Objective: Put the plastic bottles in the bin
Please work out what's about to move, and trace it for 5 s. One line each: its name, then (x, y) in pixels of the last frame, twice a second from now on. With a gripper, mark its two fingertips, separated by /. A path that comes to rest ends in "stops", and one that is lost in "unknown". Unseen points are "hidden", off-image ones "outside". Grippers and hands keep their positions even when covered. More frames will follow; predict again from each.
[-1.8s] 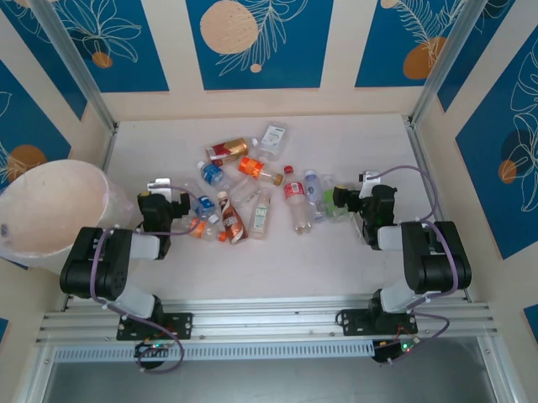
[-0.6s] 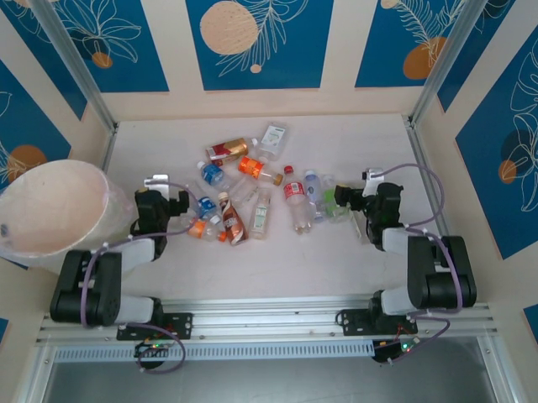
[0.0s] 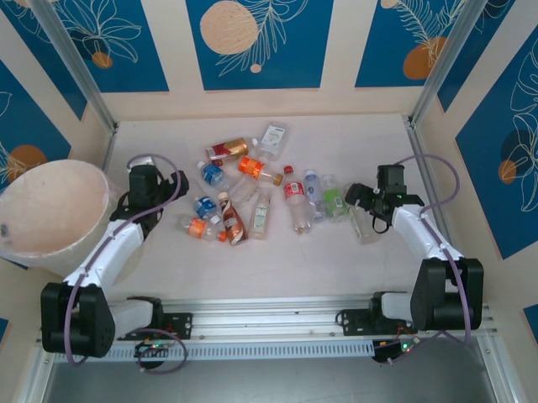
clear bottle with white and green label: (360, 215) (360, 215) (370, 215) (342, 185) (298, 183) (256, 192) (252, 193) (225, 171) hidden hidden hidden
robot's left gripper: (152, 189)/(180, 178) (156, 205)/(179, 187) (158, 202)/(181, 184) (183, 191)/(204, 178) (237, 175)/(253, 173) (255, 159)/(263, 158) (253, 156)/(260, 155) (226, 141)/(236, 143) (125, 83)/(144, 84) (29, 125)/(48, 116) (38, 190)/(50, 179)
robot's right gripper: (353, 196)/(379, 207) (351, 219)/(378, 230) (365, 220)/(380, 227) (350, 186)/(364, 191) (287, 196)/(296, 195) (260, 208)/(266, 203) (269, 203)/(285, 190) (329, 181)/(355, 189) (340, 177)/(365, 188) (321, 177)/(345, 177) (304, 186)/(327, 175)

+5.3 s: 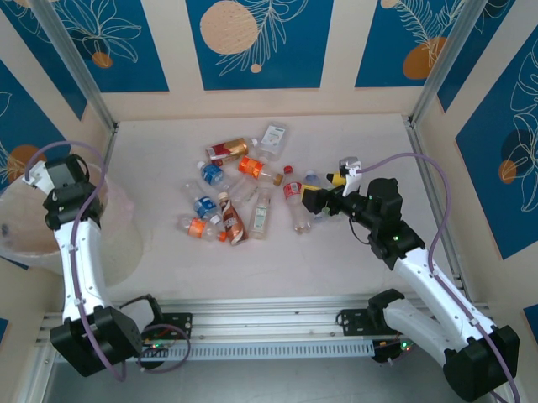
bottle with lime green label: (334, 199) (334, 199) (334, 199) (334, 199) (334, 199) (337, 194) (338, 175) (304, 173) (271, 174) (265, 175) (263, 176)
robot's left gripper: (58, 201)/(70, 187) (63, 188)/(82, 165) (99, 161)/(130, 140) (172, 156)/(198, 148) (188, 160)/(211, 157) (191, 163)/(213, 159) (212, 170)/(233, 165) (249, 166)/(264, 165) (261, 154)/(273, 152) stops
robot's right gripper: (303, 186)/(327, 175) (304, 184)/(329, 178) (314, 182)/(341, 186) (325, 197)/(350, 202) (325, 204)/(346, 207) (333, 208)/(348, 209) (334, 190)/(348, 192) (298, 188)/(309, 186) (263, 190)/(272, 187) (261, 194)/(270, 189) (260, 193)/(277, 184)

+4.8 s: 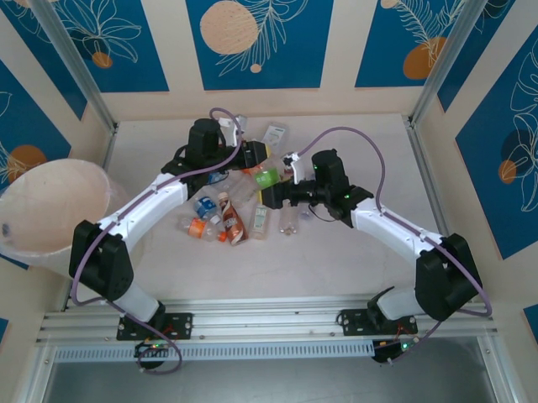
robot's left gripper: (264, 153)/(270, 151) (255, 153)/(262, 152) (196, 134)/(207, 134) (91, 118)/(105, 114) (39, 152)/(51, 144) (39, 216)/(47, 206) (45, 221)/(68, 187) (75, 179)/(106, 153) (164, 160)/(201, 152) (185, 205)/(214, 191) (177, 235)/(195, 215)
robot's right gripper: (258, 194)/(273, 187) (268, 189)/(287, 181) (299, 175)/(322, 180) (303, 172)/(326, 176) (306, 170)/(329, 174) (306, 175)/(330, 178) (306, 177)/(330, 180) (304, 177)/(328, 180) (304, 177)/(328, 180) (307, 177)/(331, 180) (308, 178)/(332, 181)

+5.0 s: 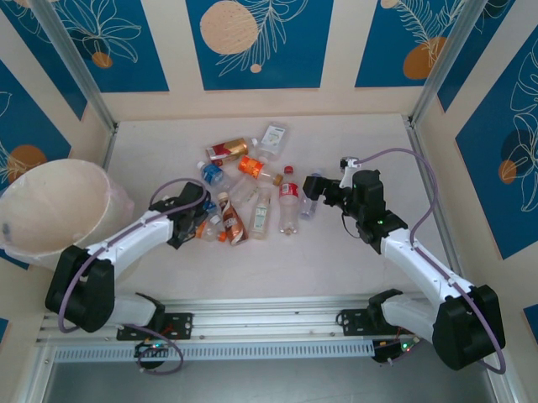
bottle with orange cap and label: (201, 229) (202, 231) (201, 226) (195, 212) (195, 180) (195, 160) hidden hidden (23, 214) hidden hidden
brown coffee bottle: (232, 221) (232, 221) (230, 222) (225, 224) stops
robot's left gripper: (177, 236)/(195, 216) (187, 234)/(198, 216) (195, 230)/(201, 221) (187, 204)/(196, 197) (201, 170)/(211, 167) (159, 131)/(173, 129) (54, 156)/(71, 147) (27, 202)/(39, 191) (15, 239)/(38, 213) (24, 228)/(51, 195) (95, 172)/(123, 149)
robot's right gripper: (308, 178)/(332, 181) (309, 181)/(333, 183) (310, 181)/(334, 184) (309, 180)/(333, 183) (304, 181)/(328, 179) (301, 182)/(324, 178) (296, 184)/(317, 176) (274, 194)/(290, 175) (271, 194)/(286, 174) (277, 183)/(300, 169) (307, 188)/(332, 194)

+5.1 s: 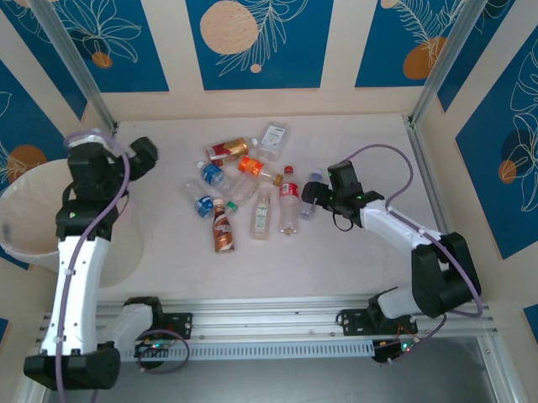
bluish water bottle with white cap: (311, 195) hidden hidden hidden (300, 170) (279, 174) (269, 178) (246, 178) (218, 178) (190, 178) hidden
robot's left gripper: (117, 163)/(145, 144) (197, 152)/(222, 145) (213, 156)/(237, 151) (221, 162)/(243, 159) (241, 165)/(257, 163) (259, 165)/(273, 165) (266, 158)/(274, 158) (266, 159)/(273, 159) (242, 157)/(253, 158) (179, 147)/(197, 149) (84, 138)/(110, 132)
robot's right gripper: (308, 192)/(331, 199) (301, 198)/(322, 204) (306, 203)/(324, 208) (316, 200)/(328, 201) (301, 188)/(311, 187) (277, 195)/(284, 192) (266, 199)/(272, 194) (261, 201)/(272, 192) (275, 188)/(295, 177) (289, 179)/(312, 176) (295, 177)/(319, 178)

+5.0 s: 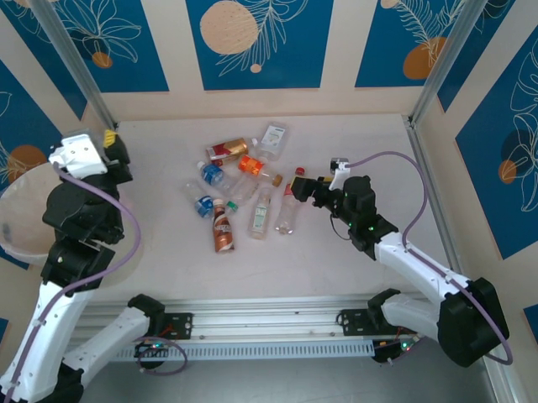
bluish water bottle with white cap: hidden hidden (82, 200) hidden hidden (81, 233) stops
brown coffee bottle: (222, 227) (222, 227) (222, 227) (222, 227) (222, 227) (222, 227) (222, 227) (222, 227) (223, 228) (224, 226) (227, 214)
robot's left gripper: (82, 138)/(108, 132) (32, 154)/(55, 141) (55, 191)/(72, 173) (69, 191)/(92, 163) (101, 168)/(131, 148) (173, 160)/(209, 157) (204, 203)/(232, 199) (213, 219)/(235, 215) (215, 218)/(232, 215) (218, 216)/(229, 214) (226, 201)/(235, 201)

